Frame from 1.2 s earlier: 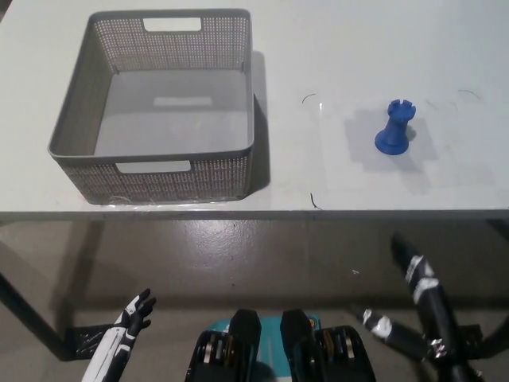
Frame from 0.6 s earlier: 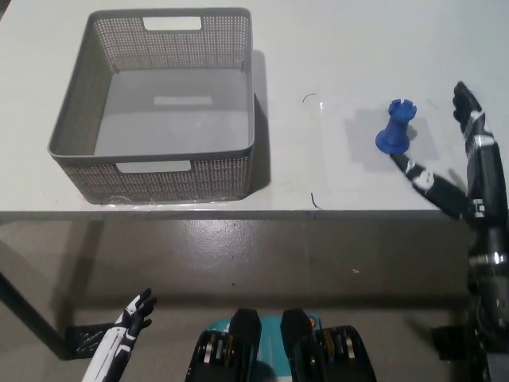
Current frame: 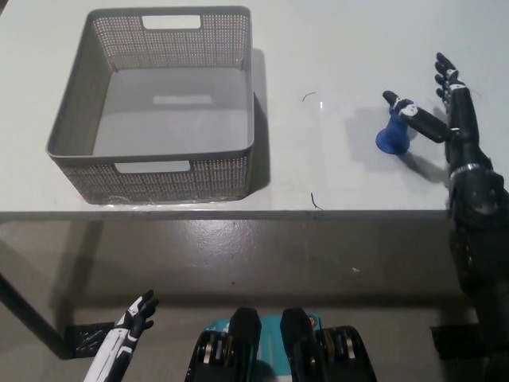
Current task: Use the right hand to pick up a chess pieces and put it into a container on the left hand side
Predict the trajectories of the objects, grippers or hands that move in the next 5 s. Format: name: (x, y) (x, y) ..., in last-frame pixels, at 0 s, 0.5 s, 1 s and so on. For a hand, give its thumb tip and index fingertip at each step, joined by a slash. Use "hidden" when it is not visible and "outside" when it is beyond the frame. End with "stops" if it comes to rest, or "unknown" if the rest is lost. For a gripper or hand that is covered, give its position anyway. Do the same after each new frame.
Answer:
blue chess rook: (396, 128) (396, 128) (396, 128) (396, 128) (408, 135) (411, 131) (380, 74) (267, 42) (186, 78) (176, 107) (171, 139)
right robot hand: (384, 93)/(438, 53) (375, 97)/(423, 70) (369, 111)/(418, 86) (378, 115)/(415, 91) (394, 119)/(410, 96) (394, 114)/(401, 89) (362, 57)/(364, 38) (246, 29)/(247, 6) (163, 69)/(161, 34) (153, 99)/(146, 65) (148, 110)/(168, 59)

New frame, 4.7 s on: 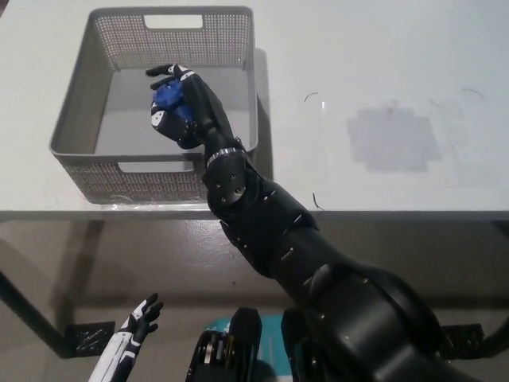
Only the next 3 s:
blue chess rook: (177, 111) (169, 146) (170, 133) (167, 124) (162, 120) stops
right robot hand: (154, 103)/(146, 72) (146, 101)/(178, 48) (143, 47)/(193, 14) (196, 37)/(263, 0) (313, 126)/(389, 47) (369, 231)/(432, 145) (365, 299)/(415, 224)

